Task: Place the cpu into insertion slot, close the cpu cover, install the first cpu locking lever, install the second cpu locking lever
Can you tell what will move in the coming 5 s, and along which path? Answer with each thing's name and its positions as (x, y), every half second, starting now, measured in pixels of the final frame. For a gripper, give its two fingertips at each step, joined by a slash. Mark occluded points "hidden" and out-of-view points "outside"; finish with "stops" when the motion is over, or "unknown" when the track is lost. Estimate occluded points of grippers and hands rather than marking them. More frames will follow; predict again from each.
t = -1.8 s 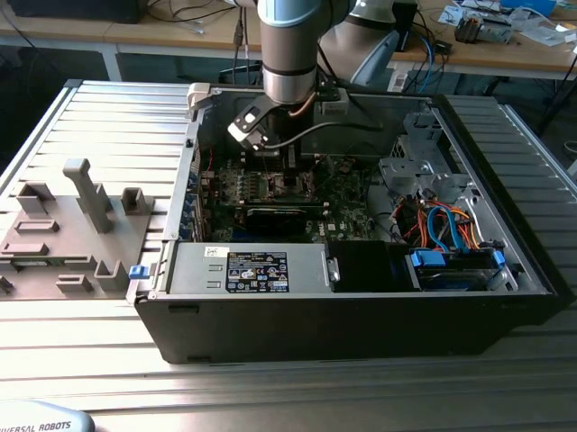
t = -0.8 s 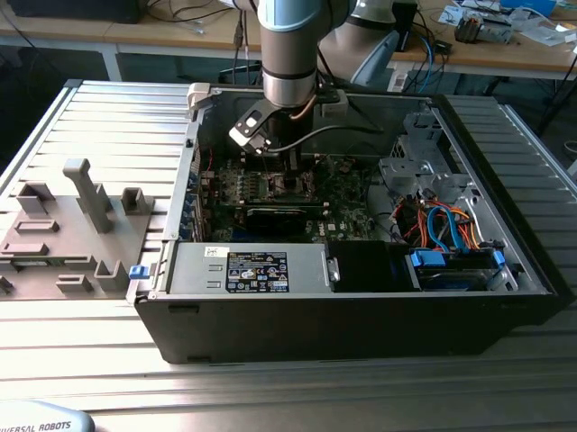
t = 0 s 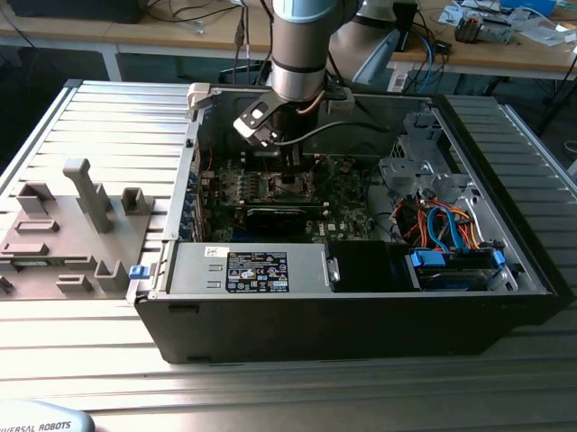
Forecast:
gripper: (290, 182)/(290, 182) (292, 179)/(292, 179) (293, 172)/(293, 172) (294, 166)/(294, 165) (295, 157)/(295, 157) (295, 155)/(295, 155) (295, 155)/(295, 155) (296, 155)/(296, 155) (298, 155)/(298, 155) (302, 156)/(302, 155) (307, 156)/(307, 156)

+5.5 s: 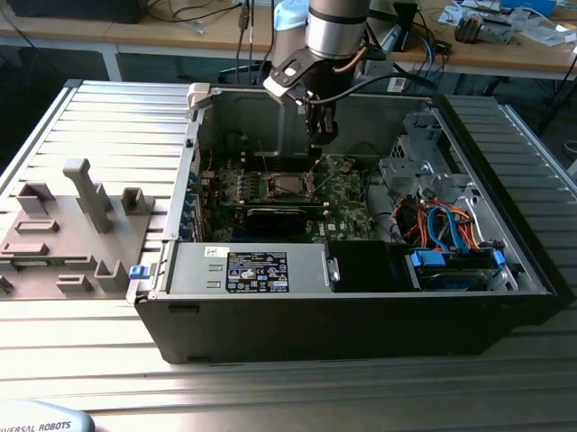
gripper: (312, 156)/(312, 156) (318, 156)/(318, 156) (322, 157)/(322, 156) (324, 157)/(324, 157) (327, 157)/(327, 157) (334, 156)/(334, 156) (340, 156)/(340, 156) (343, 160)/(342, 160) (341, 163)/(341, 163) (336, 163)/(335, 163) (331, 163)/(331, 163)

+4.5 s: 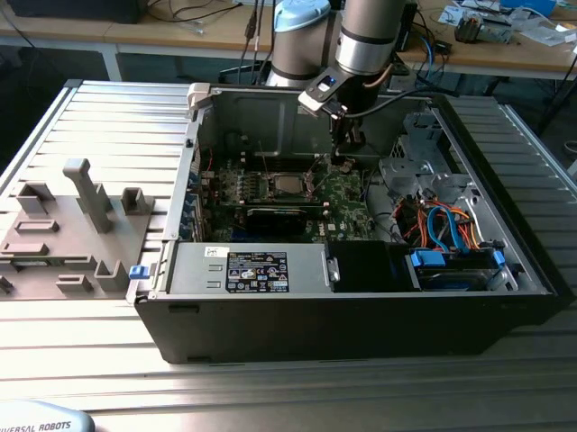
metal cpu locking lever: (316, 163) (313, 162) (311, 161) (308, 161) (305, 160) (302, 160) (299, 161) (296, 164) (293, 168) (291, 171) (290, 174)
gripper: (336, 163)/(335, 163) (331, 163)/(331, 163) (325, 163)/(325, 163) (321, 164)/(320, 163) (317, 165)/(317, 165) (310, 167)/(310, 167) (306, 170)/(306, 170) (296, 174)/(296, 173) (289, 178)/(289, 177) (285, 179)/(285, 179) (282, 180)/(282, 180)

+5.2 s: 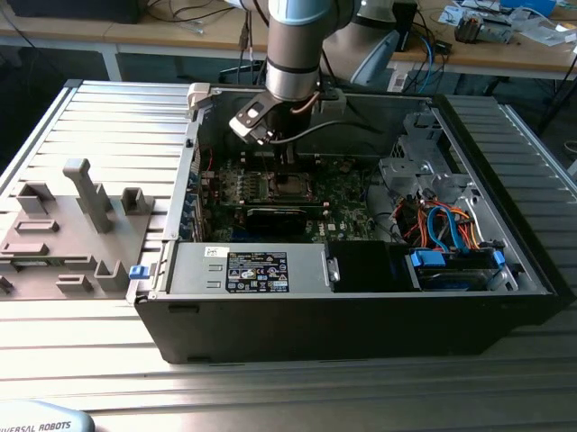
gripper: (281, 181)/(281, 181) (281, 182)/(281, 182) (289, 182)/(289, 182) (298, 180)/(298, 180) (298, 174)/(298, 174) (299, 168)/(299, 168) stops

